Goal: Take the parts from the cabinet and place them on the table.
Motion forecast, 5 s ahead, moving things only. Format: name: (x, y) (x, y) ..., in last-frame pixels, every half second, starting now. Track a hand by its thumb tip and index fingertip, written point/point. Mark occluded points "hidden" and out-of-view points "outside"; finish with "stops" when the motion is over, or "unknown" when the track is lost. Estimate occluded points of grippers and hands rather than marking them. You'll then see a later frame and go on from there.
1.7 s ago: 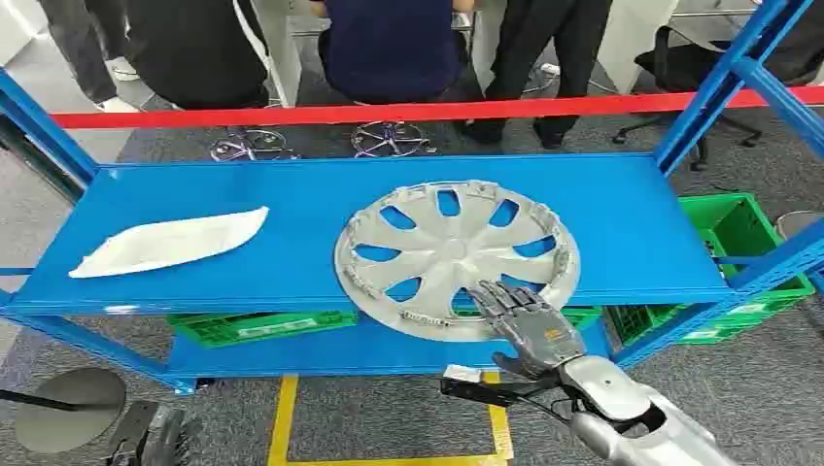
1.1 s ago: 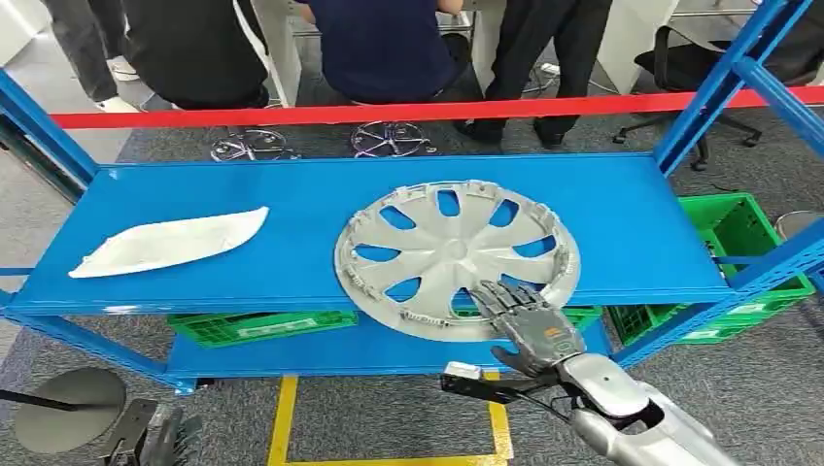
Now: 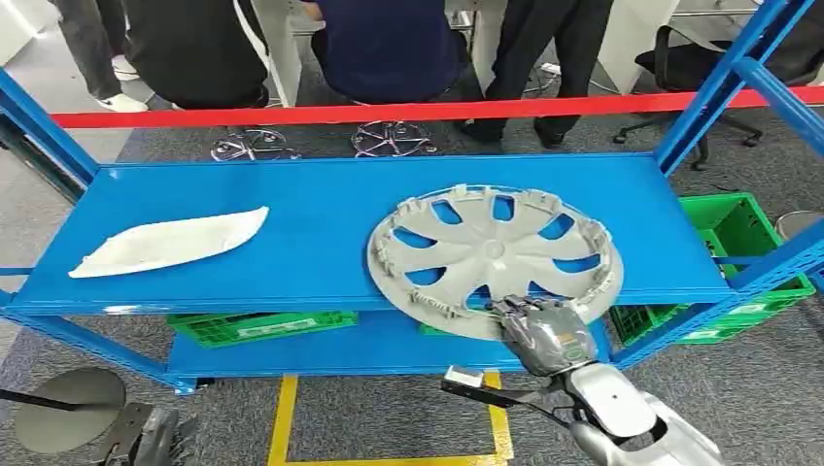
gray plastic hubcap: (494, 261) (495, 249) (495, 243) (494, 240) (511, 252) (515, 261) (521, 266) (558, 271) (583, 275) (598, 277) (620, 280)
left robot hand: (175, 415)/(189, 426) (178, 418)/(190, 420) (195, 427)/(190, 415) (221, 439)/(189, 411) (233, 434)/(197, 402) (242, 435)/(205, 402) (246, 434)/(212, 402) (265, 431)/(229, 393) (279, 429)/(247, 386) (286, 427)/(257, 386) (293, 430)/(260, 392)
right robot hand: (503, 326)/(491, 305) (508, 322)/(488, 296) (512, 321)/(488, 292) (516, 321)/(491, 291) (534, 330)/(510, 299) (537, 339)/(512, 308) (541, 345)/(514, 314) (571, 358)/(546, 325) (593, 366)/(568, 331) (606, 367)/(580, 333) (624, 371)/(600, 335)

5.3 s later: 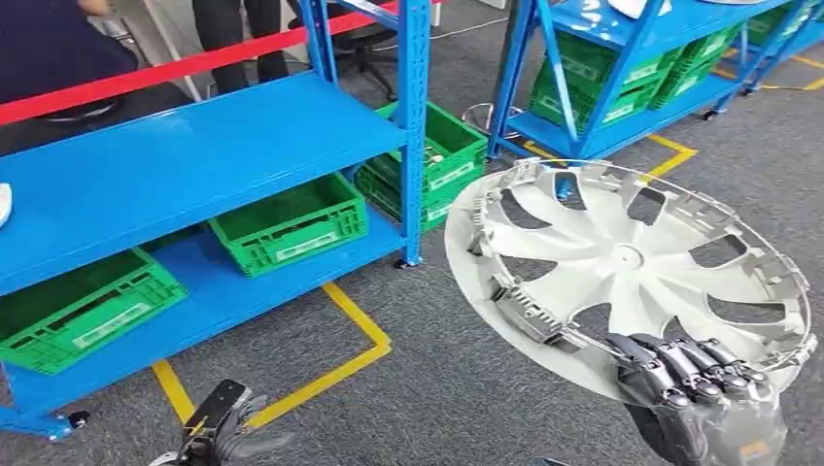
gray plastic hubcap: (631, 282) (657, 285) (671, 293) (683, 295) (693, 299) (714, 302) (724, 300) stops
left robot hand: (295, 438)/(264, 398) (304, 433)/(278, 390) (318, 440)/(295, 394) (320, 435)/(297, 391) (311, 431)/(284, 388) (308, 437)/(282, 393) (303, 442)/(277, 396) stops
right robot hand: (633, 375)/(609, 339) (658, 378)/(633, 342) (671, 389)/(645, 353) (680, 388)/(655, 351) (690, 394)/(664, 357) (706, 393)/(680, 356) (715, 390)/(689, 353) stops

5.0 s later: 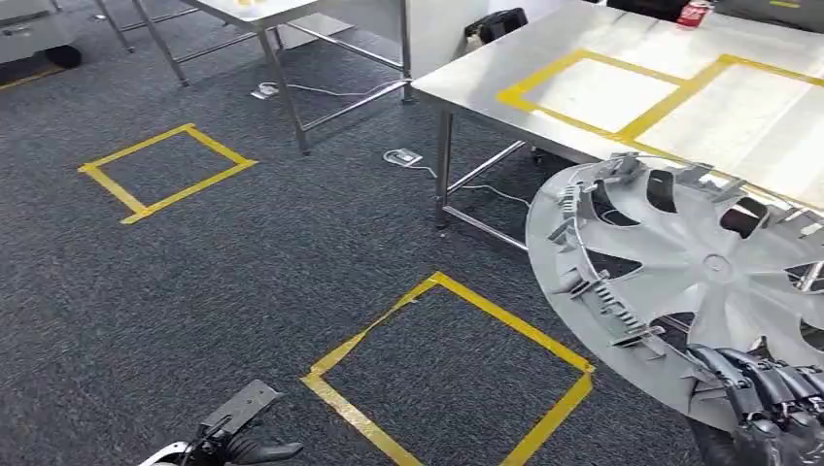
gray plastic hubcap: (726, 295) (724, 299) (727, 299) (722, 300) (725, 299) (719, 301) (715, 296) (703, 299) (704, 310) (717, 327) (729, 344)
left robot hand: (303, 447)/(276, 402) (297, 451)/(270, 404) (301, 451)/(273, 404) (296, 452)/(269, 405) (298, 454)/(270, 408) (297, 452)/(268, 407) (297, 449)/(269, 404) (291, 448)/(263, 403) (296, 452)/(266, 406) (293, 443)/(263, 398) (289, 434)/(259, 390)
right robot hand: (716, 385)/(690, 348) (712, 389)/(686, 351) (717, 386)/(691, 349) (711, 390)/(685, 353) (712, 386)/(687, 349) (711, 387)/(686, 350) (708, 381)/(682, 344) (699, 384)/(673, 348) (704, 380)/(680, 346) (718, 393)/(696, 364) (731, 406)/(711, 382)

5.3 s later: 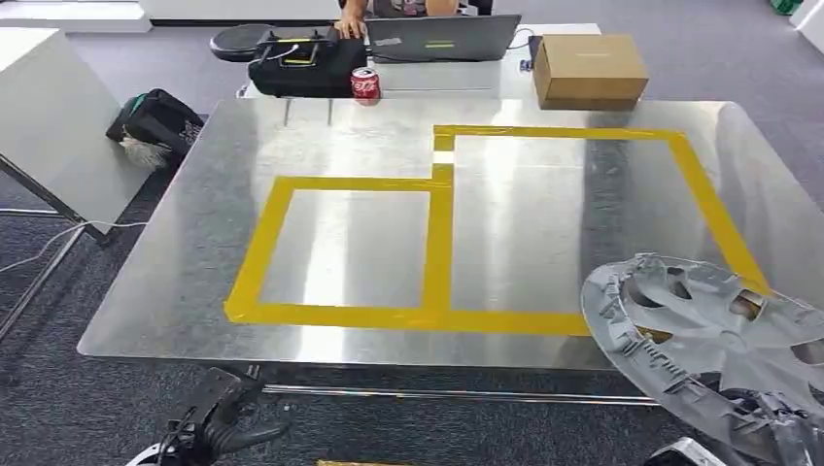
gray plastic hubcap: (736, 354) (758, 350) (811, 351) (822, 350) (794, 336) (770, 330) (751, 329) (738, 333) (743, 340) (763, 344) (803, 353)
left robot hand: (287, 429)/(256, 385) (290, 409)/(257, 378) (289, 408)/(256, 377) (289, 410)/(260, 375) (301, 415)/(268, 380) (307, 417)/(276, 377) (311, 419)/(285, 377) (311, 417)/(287, 377) (305, 415)/(279, 376) (295, 420)/(265, 380) (290, 424)/(256, 388)
right robot hand: (739, 415)/(721, 393) (780, 415)/(770, 389) outside outside (761, 385)/(745, 357) (739, 383)/(719, 356) (719, 385)/(697, 357) (710, 390)/(687, 364) (719, 396)/(696, 371) (736, 396)/(713, 372) (775, 406)/(757, 380)

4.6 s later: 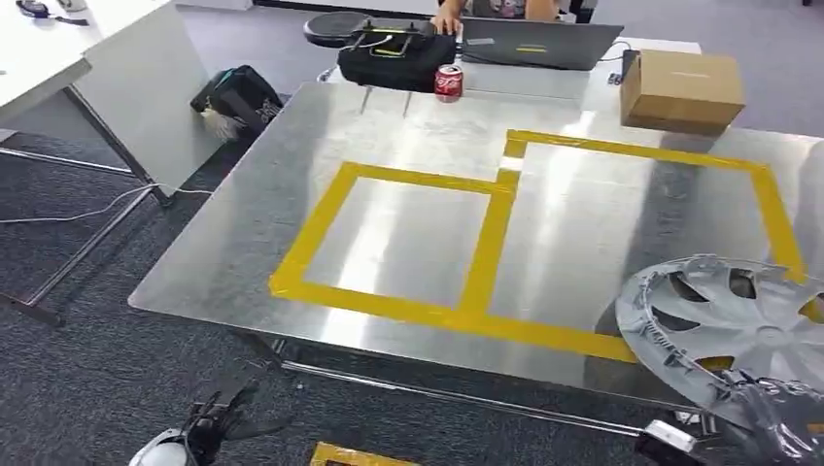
gray plastic hubcap: (771, 348) (811, 354) (822, 360) (822, 363) (822, 368) (776, 357) (800, 348) (822, 340) (822, 356) hidden hidden
left robot hand: (291, 418)/(257, 382) (290, 426)/(255, 390) (279, 426)/(242, 393) (282, 429)/(244, 396) (285, 413)/(249, 393) (255, 403)/(243, 391) (240, 400)/(231, 389) (225, 398)/(219, 387) (203, 408)/(206, 398) (187, 410)/(193, 399) (140, 394)/(161, 391)
right robot hand: (742, 398)/(718, 373) (783, 408)/(767, 382) (818, 418)/(804, 388) (822, 424)/(816, 393) (822, 435)/(821, 396) (797, 426)/(818, 376) (765, 425)/(809, 363) (734, 424)/(801, 350) (702, 428)/(717, 376) (699, 434)/(704, 401) (695, 449)/(671, 432)

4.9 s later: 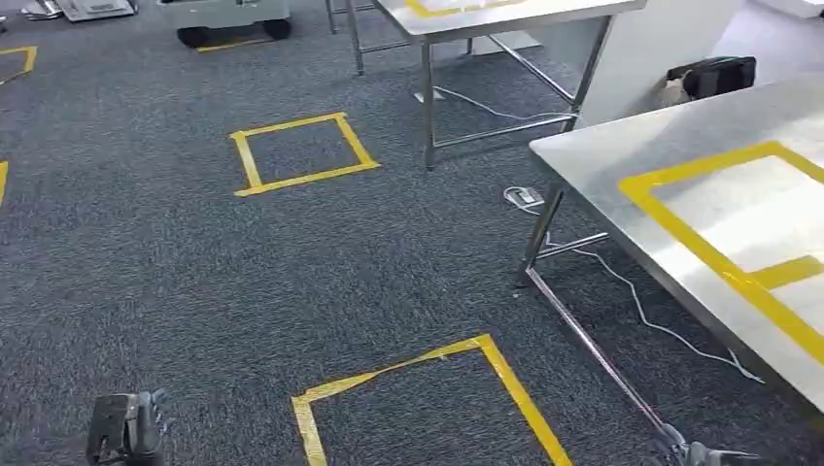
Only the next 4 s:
left robot hand: (146, 396)/(165, 393) (117, 386)/(144, 382) (105, 390)/(133, 386) (106, 391)/(133, 385) (120, 384)/(147, 378) (124, 378)/(150, 372) (113, 381)/(138, 374) (102, 382)/(128, 374) (107, 378)/(135, 372)
right robot hand: (690, 445)/(667, 427) (715, 463)/(689, 452) (703, 456)/(678, 443) (704, 454)/(680, 440) (717, 460)/(694, 447) (722, 464)/(699, 452) (714, 457)/(690, 444) (702, 450)/(677, 437) (707, 452)/(684, 440)

